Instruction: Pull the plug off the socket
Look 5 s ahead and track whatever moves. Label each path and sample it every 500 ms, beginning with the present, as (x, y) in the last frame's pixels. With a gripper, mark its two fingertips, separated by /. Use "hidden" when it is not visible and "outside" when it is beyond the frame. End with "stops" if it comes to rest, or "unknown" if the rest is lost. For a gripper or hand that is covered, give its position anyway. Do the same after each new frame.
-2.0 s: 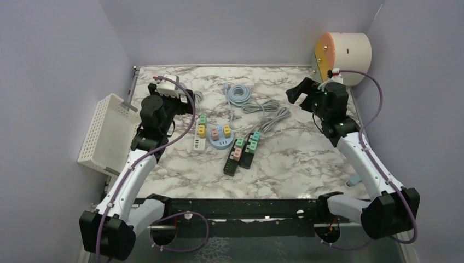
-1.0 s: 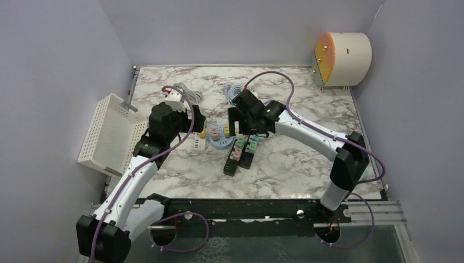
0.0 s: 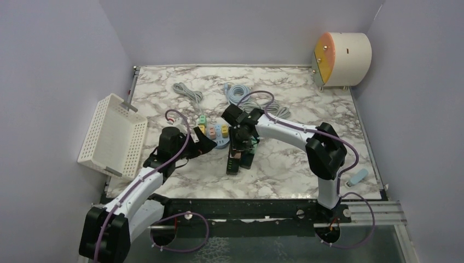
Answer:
black power strip: (233, 156) (223, 137) (224, 132) (228, 130) (233, 126) (234, 125) (235, 124) stops
pink plug: (236, 154) (231, 137) (233, 130) hidden (290, 131) (291, 130) (294, 126) stops
green plug: hidden hidden hidden (235, 116) (241, 112) (243, 111) (244, 111) (244, 110) (242, 110) (243, 109) (263, 106)
robot's left gripper: (202, 148)/(216, 143) (224, 152)/(234, 150) (229, 148)/(233, 147) (231, 145)/(235, 143) (235, 140)/(239, 139) (238, 139)/(241, 138) (236, 140)/(240, 140) (234, 137)/(238, 137) (235, 136)/(239, 136) (233, 136)/(238, 135) (230, 136)/(235, 135)
robot's right gripper: (233, 155)/(240, 155) (226, 138)/(233, 137) (229, 133)/(235, 132) (261, 119)/(267, 119) (285, 129)/(289, 132) (291, 121)/(299, 127) (281, 103)/(298, 106) (248, 101)/(265, 100) (237, 109)/(248, 109) (240, 110)/(244, 110) (266, 89)/(270, 89)

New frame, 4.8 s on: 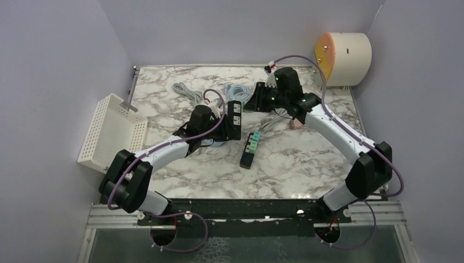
black power strip: (234, 121) (232, 121) (233, 121) (235, 121) (238, 123) (239, 129) (237, 141) (235, 146) stops
black power strip: (249, 150) (249, 150) (249, 150) (249, 150) (249, 150) (249, 150) (249, 150) (252, 150) (250, 139) (245, 128) (241, 129)
green plug: (249, 108) (280, 104) (297, 107) (300, 111) hidden hidden hidden hidden hidden hidden hidden
teal plug: (256, 136) (256, 136) (256, 136) (256, 136) (256, 136) (256, 136) (256, 136) (257, 136) (254, 125) (250, 115) (250, 112)
green plug: (252, 146) (252, 146) (252, 146) (252, 146) (252, 146) (252, 146) (252, 146) (255, 146) (255, 135) (252, 126) (249, 128)
robot's left gripper: (234, 134)/(239, 134) (231, 136)/(236, 135) (232, 136)/(237, 135) (234, 134)/(238, 134) (239, 137)/(244, 136) (234, 132)/(250, 131) (214, 111)/(232, 107) (210, 132)/(227, 128) (229, 138)/(244, 136) (242, 139)/(248, 139) (243, 138)/(247, 137)
robot's right gripper: (245, 107)/(250, 107) (294, 90)/(297, 92) (297, 104)/(301, 107) (297, 108)/(305, 114) (269, 97)/(280, 99) (252, 124)/(265, 125) (249, 133)/(261, 133) (254, 140)/(258, 139) (251, 128)/(257, 127) (245, 117)/(250, 117) (246, 115)/(251, 115)

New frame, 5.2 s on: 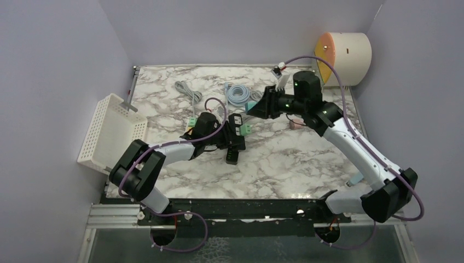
black power strip: (237, 131) (239, 127) (240, 126) (240, 127) (246, 126) (247, 126) (249, 125) (243, 127) (252, 129) (252, 142) (252, 143)
teal plug: (251, 108) (277, 120) (276, 151) (277, 145) stops
green plug: (246, 129) (248, 126) (249, 126) (250, 126) (254, 126) (255, 126) (258, 125) (267, 111) (314, 114) stops
robot's left gripper: (239, 143)/(243, 141) (239, 138)/(244, 137) (239, 137)/(244, 136) (240, 138)/(245, 137) (245, 137)/(250, 136) (246, 137)/(251, 137) (246, 137)/(251, 137) (242, 138)/(247, 137) (250, 140)/(255, 139) (246, 145)/(260, 145) (236, 122)/(251, 122)
robot's right gripper: (249, 111)/(253, 110) (275, 123)/(278, 125) (272, 149)/(279, 154) (277, 123)/(287, 127) (261, 118)/(270, 118) (251, 126)/(260, 126) (255, 126)/(258, 126) (263, 111)/(267, 111) (316, 110)/(318, 114) (316, 113)/(318, 117) (315, 114)/(317, 117)

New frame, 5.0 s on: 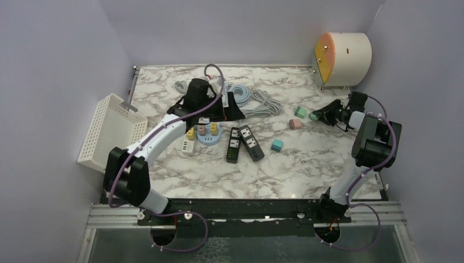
round blue socket: (209, 133) (209, 133) (209, 133) (209, 133) (208, 132) (208, 132) (214, 134) (220, 134) (219, 129) (218, 124) (219, 117)
yellow plug: (214, 129) (214, 129) (214, 129) (214, 129) (214, 128) (213, 128) (220, 129) (227, 128) (226, 123) (226, 120) (230, 117)
pink plug: (202, 129) (202, 129) (202, 129) (202, 129) (201, 128) (200, 127) (207, 129) (215, 128) (214, 120) (215, 116) (220, 112)
robot's left gripper: (229, 118)/(244, 117) (186, 126)/(204, 121) (171, 131)/(189, 124) (168, 136)/(185, 128) (171, 137)/(187, 129) (172, 139)/(188, 131) (175, 140)/(191, 132) (206, 139)/(221, 135) (207, 139)/(223, 134) (214, 132)/(225, 128) (219, 125)/(224, 123)
robot's right gripper: (315, 114)/(317, 117) (313, 104)/(323, 113) (227, 99)/(242, 98) (208, 123)/(220, 119) (211, 136)/(220, 132) (208, 129)/(218, 126) (212, 124)/(216, 123) (224, 123)/(228, 122) (222, 115)/(227, 115) (221, 118)/(226, 118) (228, 112)/(232, 113)

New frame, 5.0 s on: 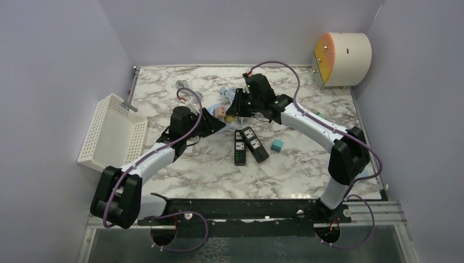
round blue socket: (219, 118) (229, 108) (209, 129) (212, 129) (214, 128) (217, 127) (220, 125) (221, 124) (222, 124) (216, 126) (214, 127)
yellow plug: (230, 117) (240, 110) (249, 97) (284, 136) (295, 151) (297, 156) stops
pink plug: (220, 113) (228, 105) (212, 121) (214, 121) (217, 121) (220, 121) (223, 119) (224, 118) (225, 118) (242, 106) (263, 111)
robot's left gripper: (219, 125)/(223, 123) (226, 118)/(231, 117) (208, 136)/(213, 133) (210, 136)/(216, 134) (211, 135)/(217, 133) (215, 135)/(221, 133) (220, 132)/(225, 130) (221, 131)/(226, 129) (219, 130)/(225, 129) (216, 132)/(221, 130) (216, 134)/(221, 132)
robot's right gripper: (227, 113)/(232, 113) (237, 107)/(242, 107) (253, 93)/(256, 94) (295, 137)/(297, 139) (295, 150)/(300, 154) (291, 119)/(302, 125) (238, 111)/(248, 115) (219, 114)/(227, 116) (220, 115)/(224, 116) (244, 94)/(246, 96) (297, 114)/(299, 118)

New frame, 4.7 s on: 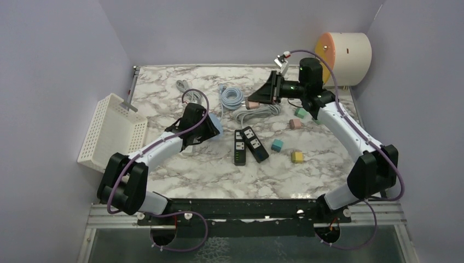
round blue socket: (213, 127) (215, 128) (217, 128) (219, 130) (221, 135) stops
white power strip: (188, 137) (188, 137) (188, 137) (188, 137) (188, 137) (188, 137) (188, 137) (188, 137) (188, 137) (193, 141) (200, 139)
pink plug: (252, 105) (271, 116) (289, 127) (305, 137) (305, 137) (305, 137) (305, 137) hidden (305, 137) stops
green plug: hidden hidden hidden hidden hidden hidden (190, 123) (190, 123) (190, 123) (193, 127) (199, 124)
yellow plug: hidden hidden hidden hidden hidden (189, 134) (189, 134) (189, 134) (189, 134) (197, 136) (205, 132)
robot's left gripper: (213, 135)/(218, 132) (217, 135)/(222, 133) (217, 135)/(222, 133) (218, 137)/(223, 135) (214, 135)/(231, 130) (201, 114)/(221, 111) (160, 129)/(180, 121) (156, 145)/(174, 135) (160, 147)/(177, 136) (160, 148)/(177, 136) (168, 143)/(183, 133)
robot's right gripper: (250, 98)/(252, 99) (298, 125)/(301, 128) (300, 133)/(305, 136) (301, 124)/(318, 134) (301, 112)/(319, 120) (296, 110)/(315, 118) (233, 109)/(253, 108) (185, 112)/(204, 108) (183, 126)/(199, 121) (185, 130)/(192, 129) (196, 129)/(201, 128)

